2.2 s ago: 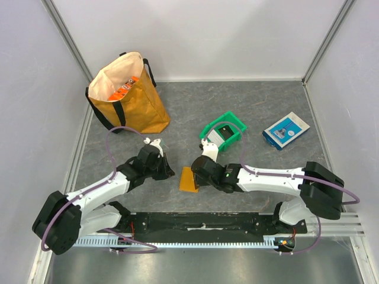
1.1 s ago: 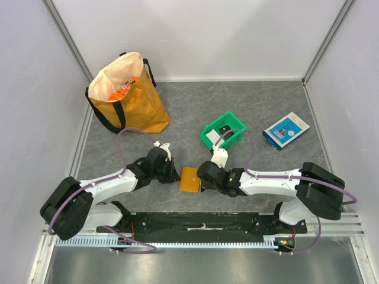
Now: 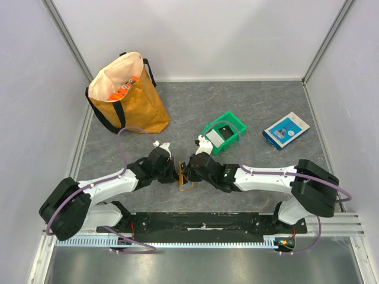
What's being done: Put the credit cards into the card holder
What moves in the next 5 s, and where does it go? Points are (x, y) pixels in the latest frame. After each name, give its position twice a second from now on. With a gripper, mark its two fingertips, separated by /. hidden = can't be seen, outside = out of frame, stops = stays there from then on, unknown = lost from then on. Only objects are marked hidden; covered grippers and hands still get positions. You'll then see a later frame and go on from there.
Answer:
robot's left gripper: (179, 178)/(179, 178) (166, 179)/(169, 178) (163, 181)/(172, 178) (172, 180)/(172, 180) stops
robot's right gripper: (183, 172)/(183, 172) (175, 175)/(175, 175) (179, 177)/(179, 177) (183, 175)/(183, 175) (198, 166)/(198, 166) (202, 168)/(202, 168) (204, 169)/(204, 169) (204, 173)/(204, 173) (198, 175)/(198, 175) (186, 172)/(186, 172) (191, 167)/(191, 167)

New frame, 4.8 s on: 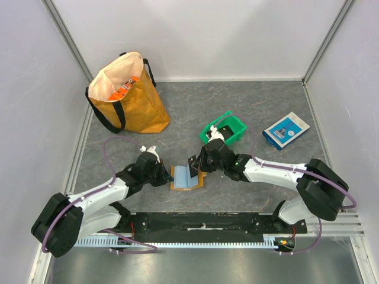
black credit card: (193, 166) (193, 169) (193, 173) (193, 176) (191, 176) (190, 177) (188, 178) (185, 178) (182, 178) (180, 177) (179, 177)
robot's right gripper: (193, 166)/(193, 166) (190, 172)/(190, 172) (196, 176)/(196, 176) (193, 174)/(193, 174) (189, 177)/(189, 177) (189, 179)/(189, 179) (186, 178)/(186, 178) (182, 177)/(187, 179) (184, 179)/(189, 180) (182, 179)/(183, 179) (188, 161)/(196, 161)

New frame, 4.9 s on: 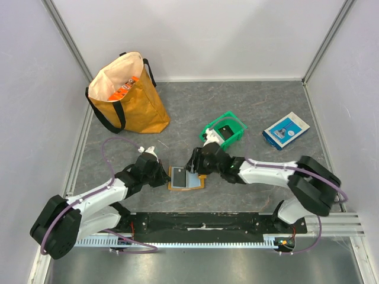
green plastic bin: (223, 132) (223, 132) (223, 132) (223, 132) (223, 133) (222, 134) (222, 134) (222, 135) (221, 135) (220, 136) (218, 138)
robot's right gripper: (185, 167)/(193, 167) (214, 123)/(227, 123) (208, 134)/(220, 132) (208, 137)/(221, 135) (210, 137)/(218, 135) (210, 138)/(218, 136) (208, 139)/(217, 137) (208, 139)/(217, 138) (209, 137)/(217, 136) (212, 137)/(215, 137) (214, 136)/(214, 136)

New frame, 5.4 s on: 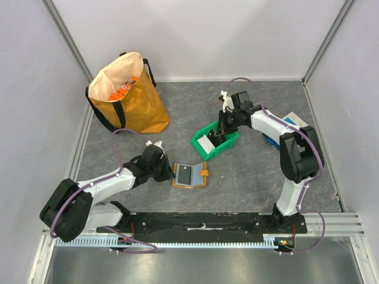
black credit card: (215, 137) (216, 138) hidden hidden hidden hidden (184, 172) (181, 169) hidden hidden hidden
robot's right gripper: (215, 135)/(215, 135) (216, 136)/(216, 136) (217, 137)/(217, 137) (220, 126)/(220, 126) (205, 140)/(205, 140) (200, 165)/(200, 165) (187, 173)/(187, 173) (181, 171)/(181, 171) stops

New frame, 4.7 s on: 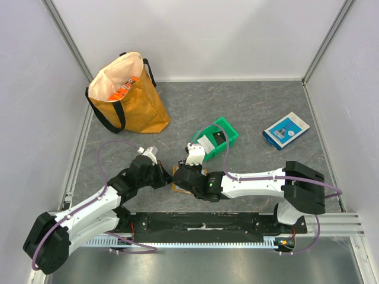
robot's right gripper: (182, 170)/(182, 170) (181, 170)/(181, 170) (180, 169)/(180, 169) (181, 170)/(181, 170) (191, 169)/(191, 169) (195, 176)/(195, 176) (192, 177)/(192, 177) (194, 179)/(194, 179) (191, 180)/(191, 180) stops

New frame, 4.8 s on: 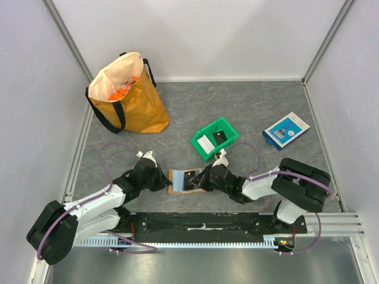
black credit card: (191, 180) (188, 180) (185, 180) (183, 180) (180, 180) (180, 180) (182, 177) stops
robot's right gripper: (190, 181)/(190, 181) (184, 181)/(184, 181) (184, 179)/(191, 180) (183, 181)/(187, 182) (183, 182)/(184, 182) (184, 170)/(190, 170) (204, 137)/(215, 137) (202, 138)/(215, 137) (199, 142)/(211, 141) (202, 142)/(209, 141) (204, 141)/(207, 140)

